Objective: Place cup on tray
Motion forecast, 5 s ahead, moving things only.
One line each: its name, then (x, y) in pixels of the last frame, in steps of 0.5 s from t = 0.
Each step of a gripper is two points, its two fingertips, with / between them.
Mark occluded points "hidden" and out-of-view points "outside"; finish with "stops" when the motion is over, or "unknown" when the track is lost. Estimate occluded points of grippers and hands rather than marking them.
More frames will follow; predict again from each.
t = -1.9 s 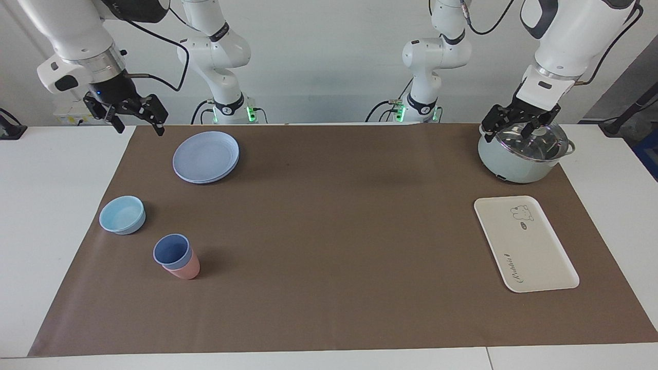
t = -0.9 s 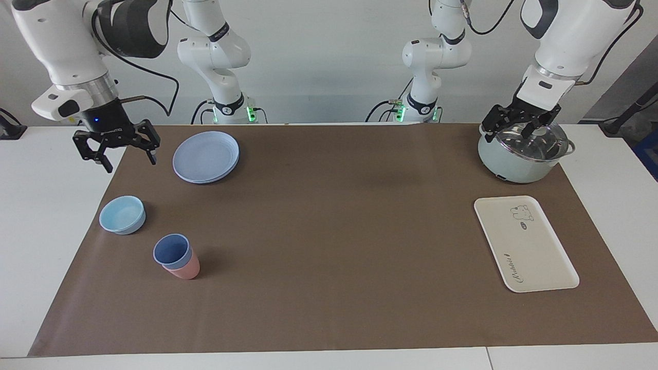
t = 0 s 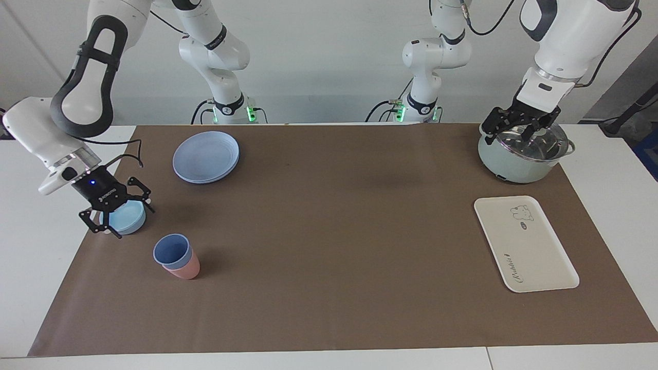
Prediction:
blue cup: (176, 254) (176, 254) (176, 254) (176, 254) (176, 254) (176, 254) (176, 254) (174, 256) (179, 248) (198, 219) (258, 197)
pink cup: (180, 260) (180, 260) (180, 260) (180, 260) (180, 260) (180, 260) (180, 260) (179, 262) (183, 254) (197, 225) (250, 202)
robot's left gripper: (490, 142)/(524, 138) (489, 142)/(523, 138) (489, 146)/(523, 143) (486, 146)/(521, 143) (479, 146)/(514, 143) (480, 146)/(515, 143) (479, 147)/(514, 144) (477, 149)/(512, 147) (464, 152)/(495, 151) (399, 159)/(425, 160) (314, 163)/(336, 170)
robot's right gripper: (121, 237)/(152, 214) (146, 248)/(173, 224) (157, 256)/(182, 232) (166, 262)/(191, 238) (161, 266)/(188, 242) (166, 271)/(194, 247) (168, 275)/(195, 251) (171, 275)/(194, 255) (175, 273)/(200, 251) (187, 238)/(212, 215) (245, 217)/(265, 196)

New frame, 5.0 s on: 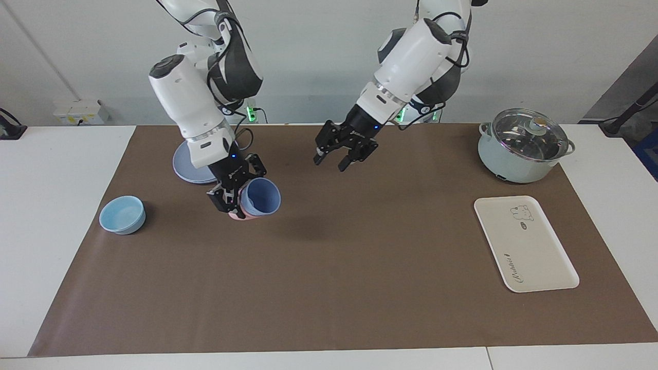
blue cup: (258, 197) (263, 193) (264, 192) (264, 191) (269, 186) (325, 191) (459, 213) (524, 213) (537, 218) (536, 225) (537, 230)
pink cup: (250, 202) (250, 198) (249, 198) (250, 197) (251, 196) (253, 195) (229, 203) (194, 225) (176, 241) (179, 248) (182, 251)
robot's left gripper: (317, 162)/(340, 169) (284, 179)/(303, 184) (274, 190)/(288, 193) (277, 192)/(281, 193) (286, 188)/(288, 189) (345, 191)/(347, 191) (482, 212)/(484, 211) (553, 208)/(555, 208) (554, 215)/(556, 215) (553, 223)/(555, 223) (550, 223)/(563, 222)
robot's right gripper: (243, 218)/(263, 197) (249, 212)/(265, 192) (249, 211)/(265, 191) (250, 210)/(265, 190) (251, 209)/(266, 189) (250, 209)/(266, 189) (221, 217)/(243, 197) (179, 235)/(205, 213) (163, 254)/(190, 235) (169, 260)/(195, 242) (172, 261)/(197, 243)

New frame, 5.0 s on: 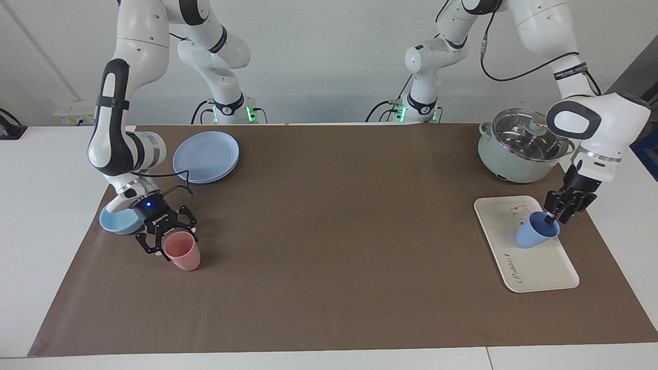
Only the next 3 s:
robot's left gripper: (551, 223)/(563, 223) (546, 194)/(568, 196) (518, 155)/(547, 157) (508, 131)/(541, 132) (500, 139)/(531, 139) stops
robot's right gripper: (172, 261)/(197, 243) (170, 261)/(199, 240) (157, 252)/(189, 232) (148, 234)/(181, 212) (138, 213)/(174, 194) (140, 177)/(180, 169) (126, 121)/(165, 121)

